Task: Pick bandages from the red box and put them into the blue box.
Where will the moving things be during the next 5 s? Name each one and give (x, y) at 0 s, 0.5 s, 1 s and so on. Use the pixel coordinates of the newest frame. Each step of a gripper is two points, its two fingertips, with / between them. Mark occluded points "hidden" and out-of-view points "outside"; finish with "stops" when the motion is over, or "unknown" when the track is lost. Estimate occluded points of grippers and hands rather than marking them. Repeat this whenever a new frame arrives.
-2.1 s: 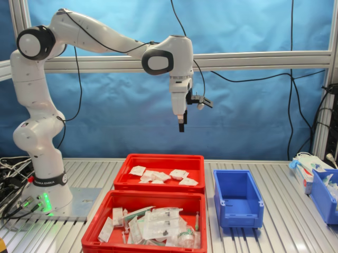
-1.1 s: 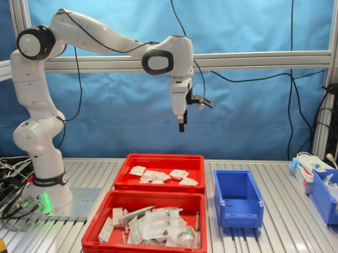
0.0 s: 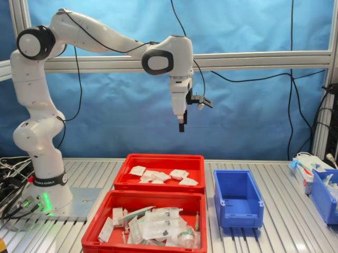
gripper: (181, 128)/(185, 121) (181, 128)/(185, 121) (181, 128)/(185, 121) (177, 136)/(180, 129) (170, 148)/(174, 140) (168, 157)/(172, 149) (171, 161)/(174, 152) (171, 161)/(173, 153) (172, 157)/(173, 150) (172, 155)/(172, 148) (171, 154)/(170, 146)

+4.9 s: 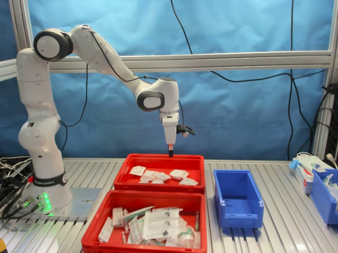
gripper: (171, 154)/(171, 146) (171, 155)/(170, 148) (171, 162)/(170, 154) (173, 169)/(173, 160) (175, 170)/(174, 162) (175, 170)/(174, 161) (175, 169)/(174, 161) (176, 168)/(175, 160) (175, 165)/(173, 157) (172, 165)/(171, 157) (166, 170)/(164, 162)

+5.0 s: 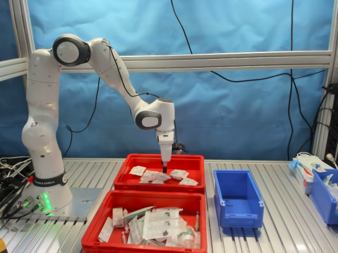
gripper: (166, 170)/(164, 162) (162, 173)/(161, 165) (157, 178)/(157, 170) (157, 179)/(156, 171) (156, 180)/(156, 172) (156, 182)/(156, 174) (156, 183)/(156, 174) (156, 183)/(156, 174) (156, 183)/(156, 174) (158, 184)/(158, 175) (162, 186)/(163, 178)

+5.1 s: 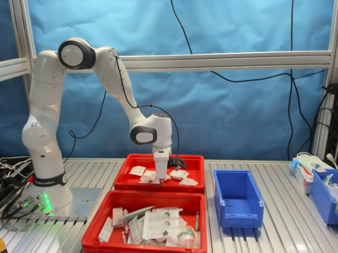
white bandage packet: (162, 177) (162, 177) (162, 176) (162, 176) (162, 176) (162, 175) (162, 174) (162, 173) (162, 173) (162, 171) (163, 169)
gripper: (163, 187)/(163, 178) (163, 187)/(164, 178) (163, 188)/(164, 179) (163, 189)/(163, 180) (163, 188)/(163, 179) (163, 187)/(163, 178) (163, 186)/(163, 178) (162, 185)/(162, 176) (163, 183)/(162, 174) (164, 180)/(162, 172) (164, 178)/(162, 170)

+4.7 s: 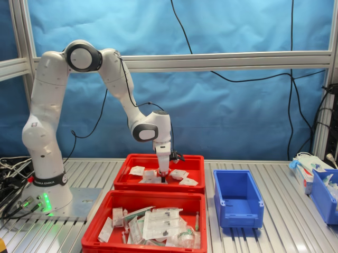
gripper: (164, 179)/(162, 171) (163, 177)/(161, 169) (163, 176)/(160, 168) (162, 176)/(159, 168) (158, 178)/(156, 170) (157, 180)/(155, 171) (156, 180)/(154, 172) stops

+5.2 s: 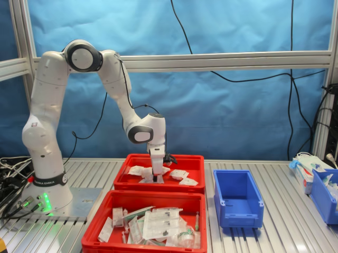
white bandage packet: (155, 179) (154, 178) (154, 178) (154, 178) (152, 176) (164, 163) (182, 151) (202, 142) (222, 145) (235, 155) (240, 157)
gripper: (156, 179)/(155, 175) (156, 178)/(155, 176) (156, 178)/(155, 176) (156, 178)/(155, 176) (153, 175)/(153, 173) (164, 160)/(164, 158) (180, 152)/(180, 151) (200, 138)/(200, 137) (220, 143)/(220, 142) (232, 152)/(232, 151) (237, 153)/(237, 152)

